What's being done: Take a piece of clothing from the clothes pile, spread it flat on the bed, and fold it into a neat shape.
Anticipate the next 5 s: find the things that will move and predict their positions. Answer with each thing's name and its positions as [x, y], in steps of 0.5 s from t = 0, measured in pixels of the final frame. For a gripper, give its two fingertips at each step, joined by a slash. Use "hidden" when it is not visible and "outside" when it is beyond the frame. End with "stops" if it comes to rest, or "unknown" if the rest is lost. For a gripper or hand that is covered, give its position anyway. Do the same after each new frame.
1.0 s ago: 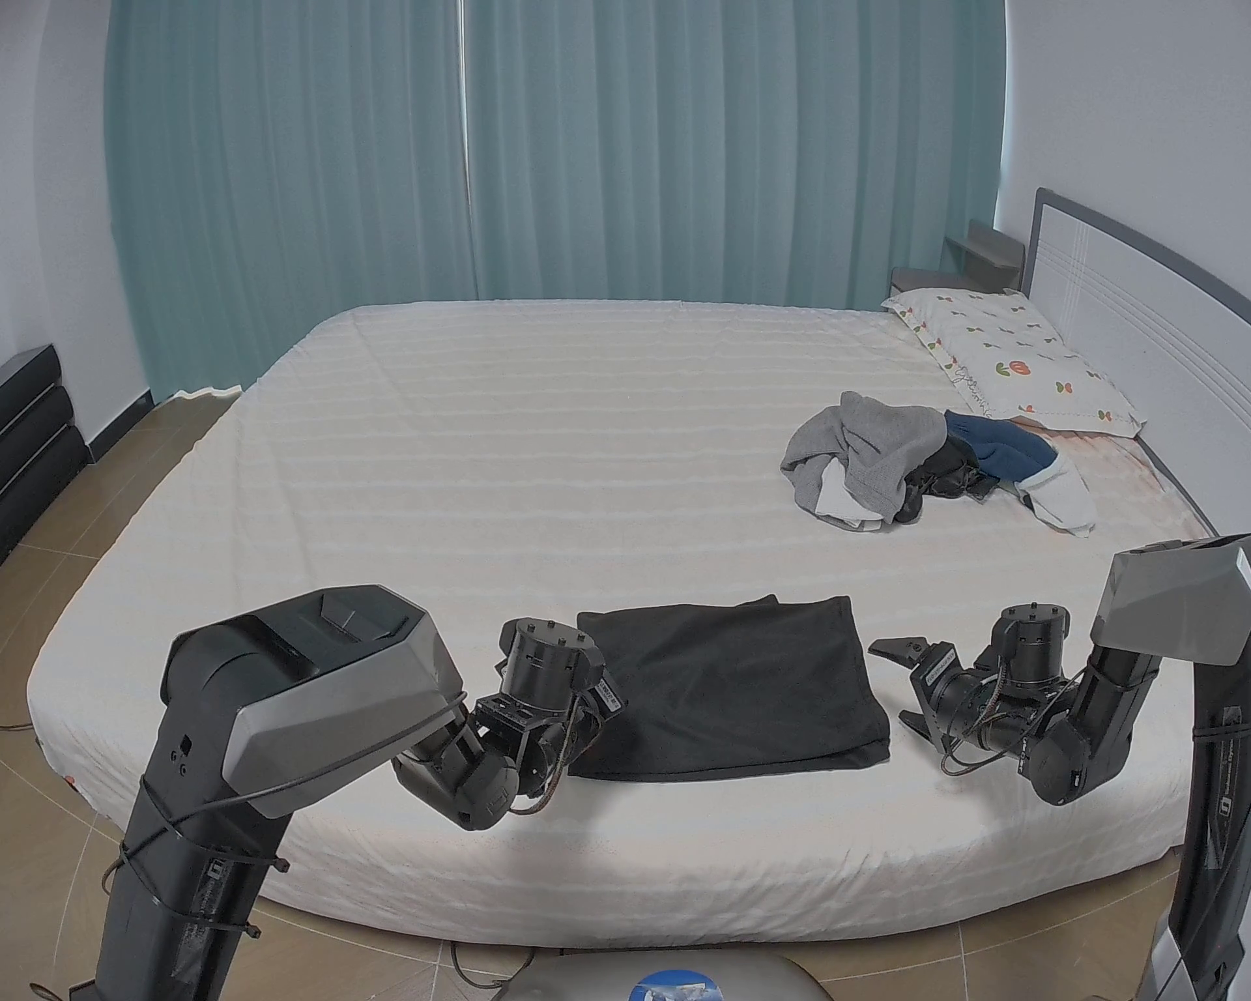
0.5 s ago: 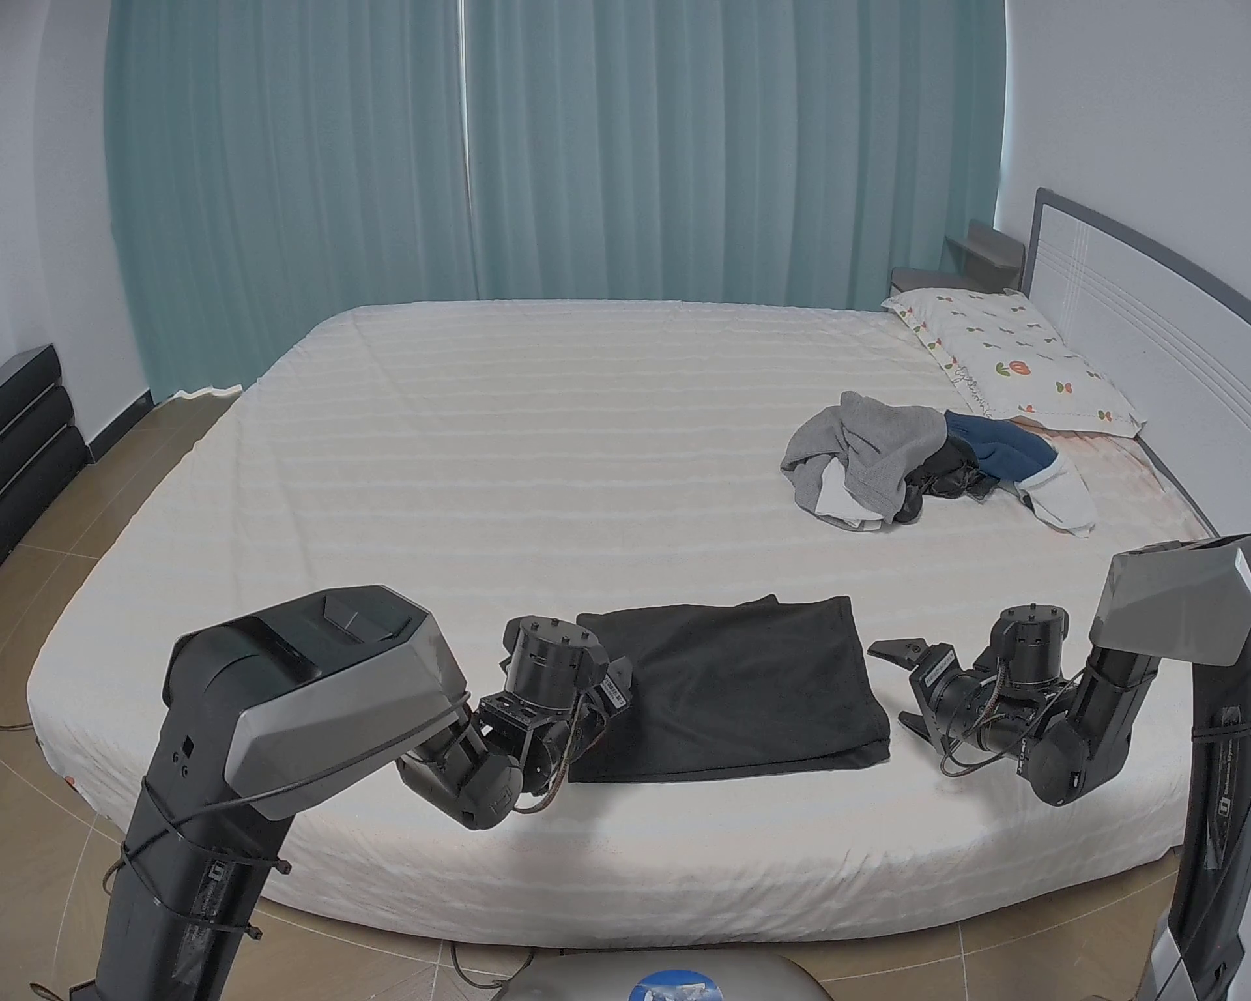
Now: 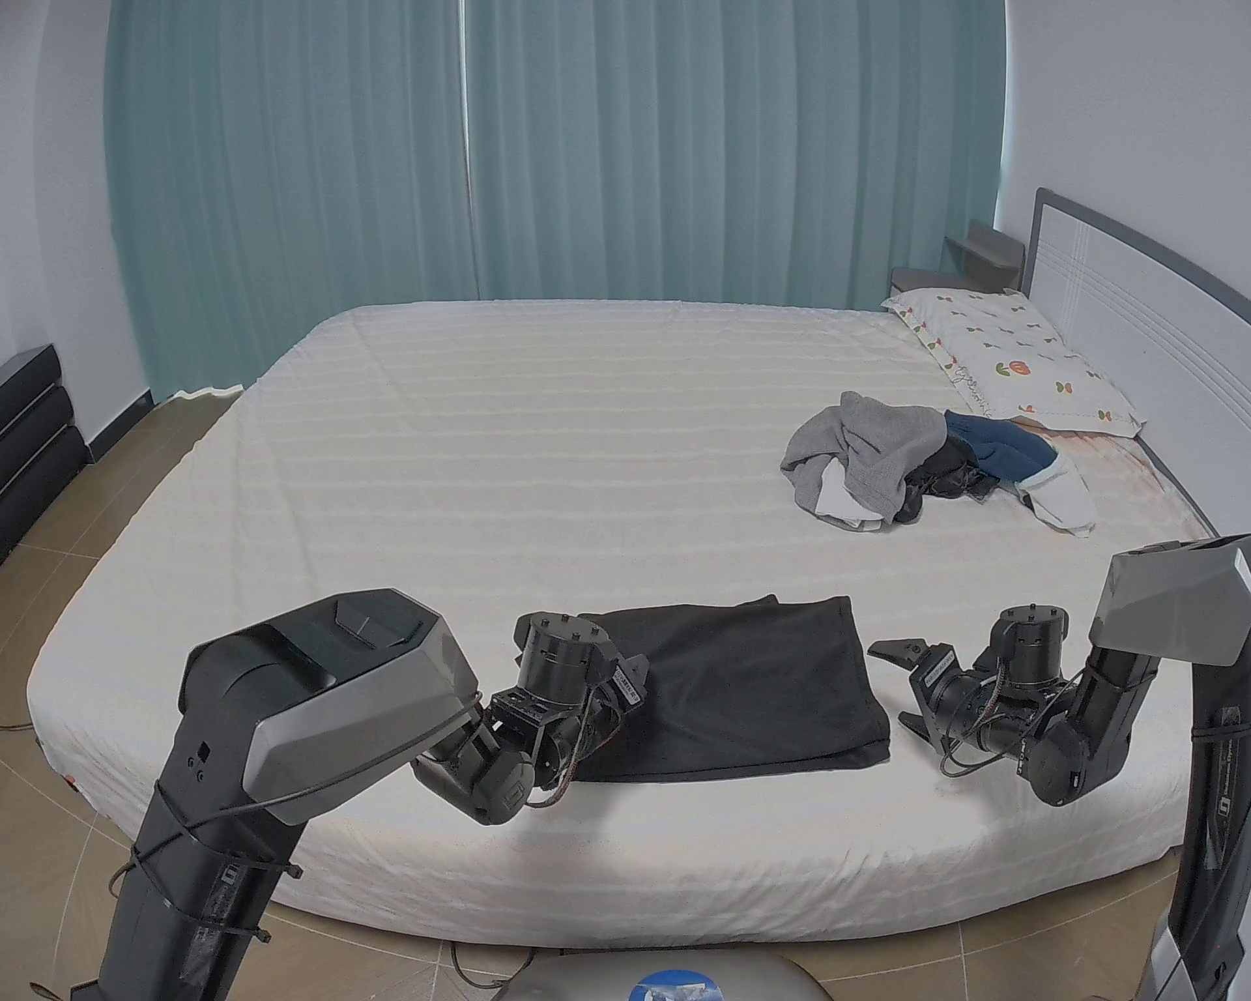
folded black garment: [721, 692] [723, 692] [725, 692] [733, 696] [733, 701] [735, 706] [738, 711] stops
robot's left gripper: [589, 693]/[637, 663] [603, 685]/[608, 682] [598, 688]/[603, 685] [589, 688]/[594, 685] [585, 694]/[590, 691] [580, 700]/[585, 697] [581, 708]/[586, 705] [583, 719]/[601, 709] [582, 686]/[653, 640] [604, 652]/[609, 650] [586, 656]/[590, 653]

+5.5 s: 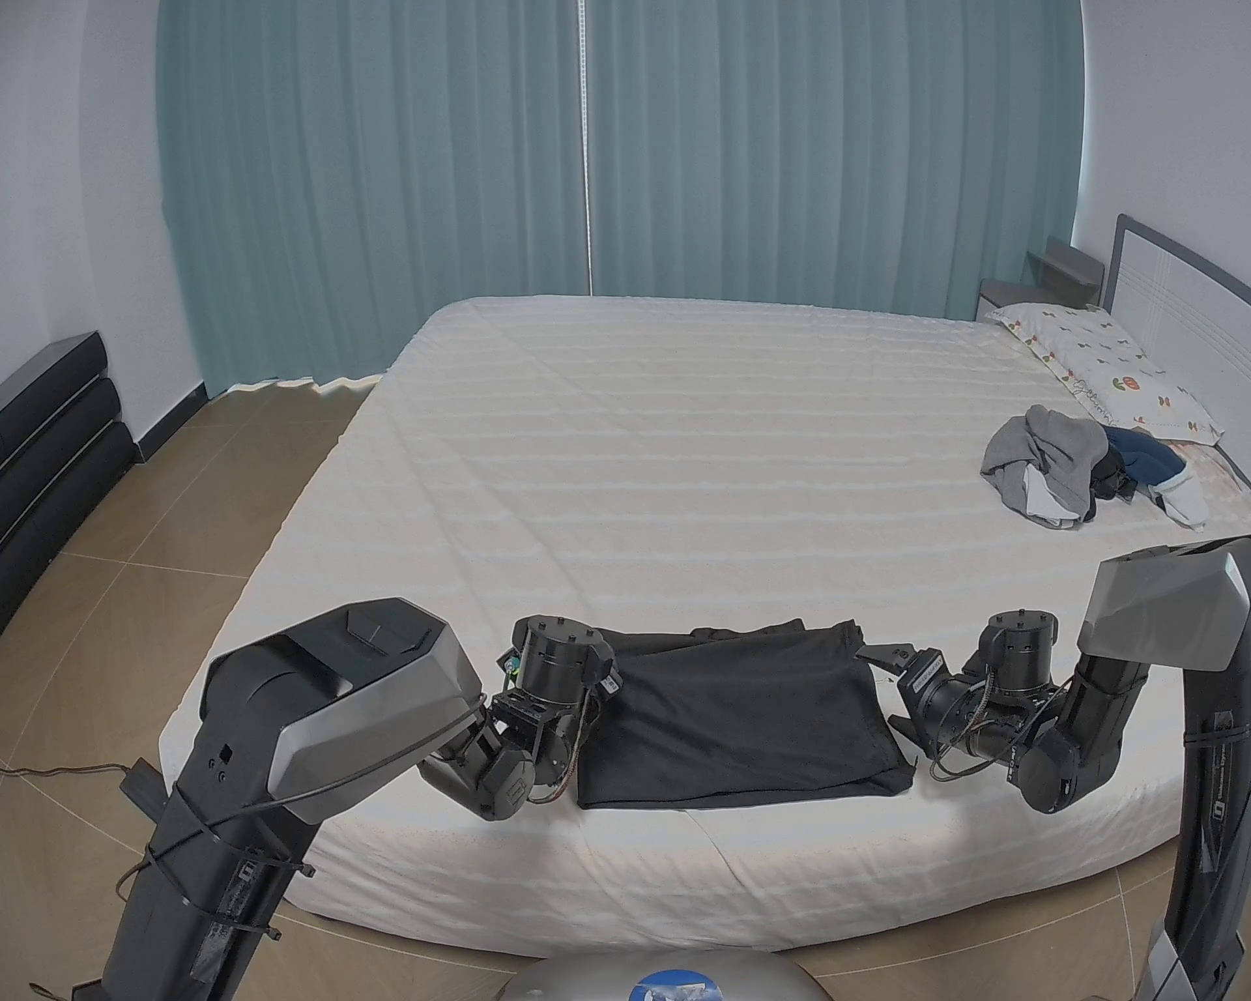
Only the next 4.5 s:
robot's left gripper: [553, 686]/[603, 650] [500, 659]/[567, 607] [384, 600]/[466, 545] [188, 626]/[274, 566] [15, 664]/[65, 596] outside outside outside/[49, 804] [62, 835]/[150, 884] [61, 834]/[149, 882]
robot's right gripper: [864, 645]/[893, 709] [903, 614]/[933, 679] [1017, 581]/[1059, 632] [1113, 681]/[1162, 689] [1174, 781]/[1224, 743] [1189, 829]/[1246, 768] [1185, 847]/outside [1172, 846]/[1246, 782] [1168, 849]/[1236, 801] [1168, 849]/[1236, 801]

